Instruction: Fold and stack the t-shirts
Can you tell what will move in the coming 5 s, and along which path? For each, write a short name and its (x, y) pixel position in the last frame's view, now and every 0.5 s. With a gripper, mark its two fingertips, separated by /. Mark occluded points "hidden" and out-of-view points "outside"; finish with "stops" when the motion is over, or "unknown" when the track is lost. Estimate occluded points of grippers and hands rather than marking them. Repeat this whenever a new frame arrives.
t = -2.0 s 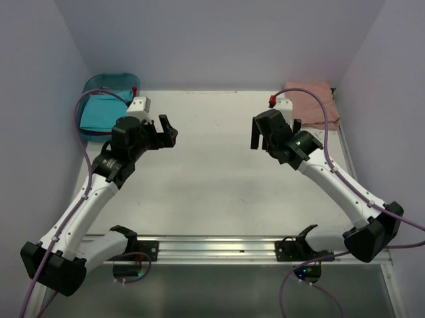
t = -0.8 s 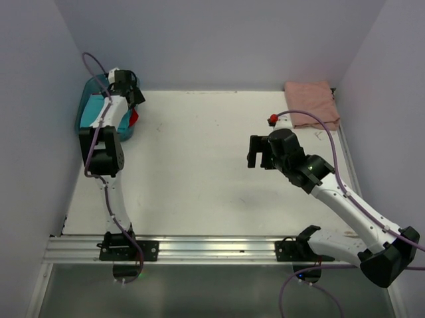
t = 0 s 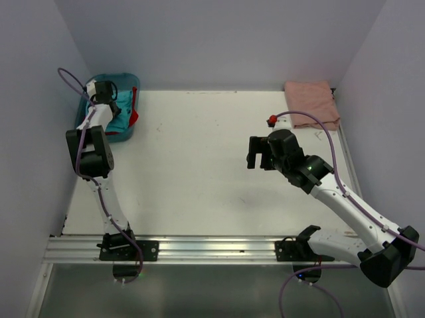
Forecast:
turquoise t-shirt: (108, 112) (110, 112) (134, 95) (165, 110) (197, 133) (200, 150) (203, 160) (219, 156) stops
robot's left gripper: (110, 118)/(114, 115) (111, 111)/(111, 111) (124, 83)/(124, 82) (155, 78)/(155, 78) (184, 109)/(184, 109) (193, 131)/(193, 131) (220, 152)/(220, 151) (233, 142)/(244, 143) (191, 145)/(209, 143) (178, 168)/(194, 165) (190, 169)/(190, 169)
robot's right gripper: (248, 157)/(272, 156) (248, 160)/(272, 158) (247, 159)/(271, 158) (253, 156)/(277, 158) (257, 153)/(281, 157) (264, 151)/(288, 156) (253, 151)/(277, 153) (241, 153)/(264, 151) stops

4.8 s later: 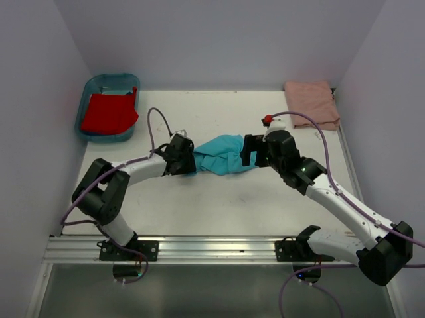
turquoise t-shirt: (219, 156) (220, 160) (213, 165) (204, 167) (202, 166) (202, 162) (204, 155) (212, 150) (219, 161) (219, 173) (207, 185)
robot's left gripper: (184, 171)/(194, 169) (193, 161)/(193, 161) (194, 132)/(194, 132) (185, 119)/(185, 119) (185, 119)/(185, 119) (178, 118)/(178, 118) (161, 123)/(161, 123) (136, 126)/(136, 126) (146, 123)/(146, 123) (153, 140)/(153, 140) (169, 142)/(171, 142)
robot's right gripper: (241, 153)/(264, 151) (242, 152)/(266, 150) (230, 159)/(252, 156) (219, 167)/(239, 162) (215, 180)/(235, 174) (231, 172)/(231, 172) (253, 143)/(254, 143) (280, 127)/(280, 127) (275, 133)/(275, 133) (285, 153)/(285, 152) (235, 153)/(257, 147)

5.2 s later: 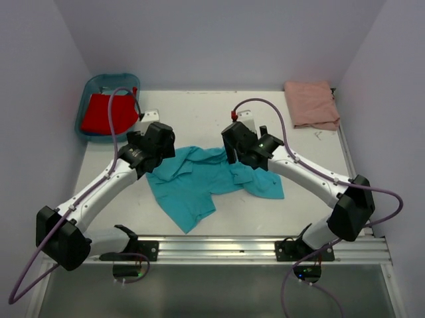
robot's left gripper: (142, 151)/(166, 148) (161, 164)/(170, 164) (157, 175)/(165, 174) (149, 183)/(154, 182) (155, 178)/(159, 177) (159, 176)/(161, 176) (158, 175)/(162, 174) (159, 175)/(162, 175) (160, 174)/(163, 173) (162, 174)/(162, 174) (166, 166)/(166, 166)
robot's right gripper: (237, 154)/(261, 149) (243, 157)/(268, 153) (245, 162)/(269, 158) (246, 163)/(270, 159) (245, 163)/(269, 159) (245, 163)/(269, 159) stops

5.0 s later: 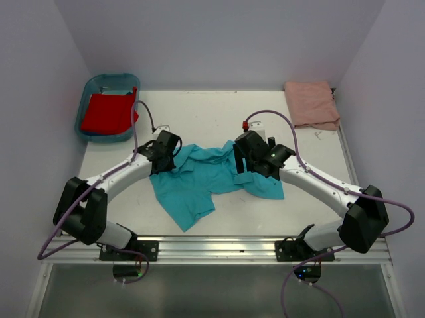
turquoise t-shirt: (205, 180) (205, 180) (202, 177) (201, 175) (201, 174) (202, 173) (204, 173) (207, 174) stops
robot's left gripper: (166, 166)/(166, 166) (165, 164)/(165, 164) (158, 128)/(158, 128) (155, 120)/(155, 120) (158, 123)/(158, 123) (157, 123)/(157, 123) (157, 126)/(157, 126) (155, 128)/(155, 128) (154, 131)/(154, 131) (157, 135)/(157, 135) (157, 136)/(157, 136)
robot's right gripper: (243, 164)/(266, 160) (249, 162)/(272, 160) (264, 163)/(287, 167) (250, 180)/(269, 183) (239, 172)/(254, 173) (250, 170)/(250, 170) (277, 145)/(278, 145) (278, 137)/(278, 137) (278, 143)/(295, 149) (272, 158)/(283, 162) (273, 158)/(279, 161)

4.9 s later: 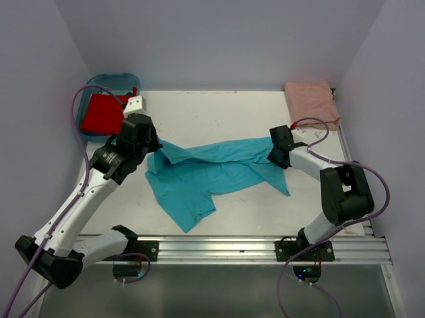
turquoise t-shirt: (209, 173) (209, 173) (210, 174) (213, 173) (228, 174) (215, 191) (226, 182) (218, 172) (218, 165) stops
robot's left gripper: (157, 136)/(157, 136) (157, 136)/(157, 136) (157, 136)/(157, 136) (153, 135)/(153, 135) (115, 135)/(115, 135) (117, 97)/(117, 97) (157, 120)/(157, 120) (154, 111)/(154, 111) (159, 106)/(170, 104) (152, 93)/(166, 89) (169, 131)/(169, 131)
robot's right gripper: (274, 159)/(280, 163) (275, 160)/(279, 162) (280, 155)/(280, 155) (293, 138)/(293, 138) (361, 154)/(361, 154) (331, 115)/(331, 115) (291, 123)/(291, 123) (281, 118)/(281, 118) (265, 101)/(282, 108) (270, 106)/(288, 114) (269, 119)/(269, 119)

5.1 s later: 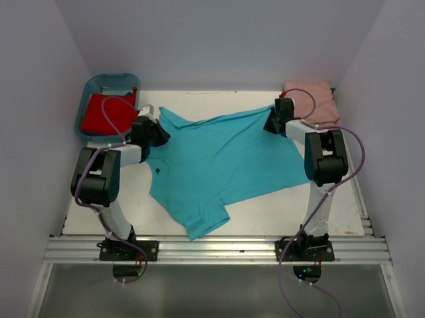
turquoise t-shirt: (218, 163) (218, 158) (218, 154) (215, 150) stops
robot's left gripper: (170, 135)/(170, 135) (170, 137)/(170, 137) (174, 119)/(174, 119) (166, 103)/(166, 103) (170, 134)/(179, 132) (161, 149)/(175, 145) (168, 98)/(178, 94) (170, 97)/(177, 91) (169, 89)/(175, 82) (162, 89)/(170, 84) (167, 156)/(175, 154)
robot's right gripper: (267, 127)/(267, 127) (266, 130)/(266, 130) (268, 132)/(268, 132) (265, 130)/(270, 132) (262, 125)/(278, 130) (270, 148)/(289, 154) (263, 127)/(281, 134) (258, 132)/(276, 138) (256, 136)/(273, 140) (258, 142)/(276, 146) (270, 156)/(289, 162)

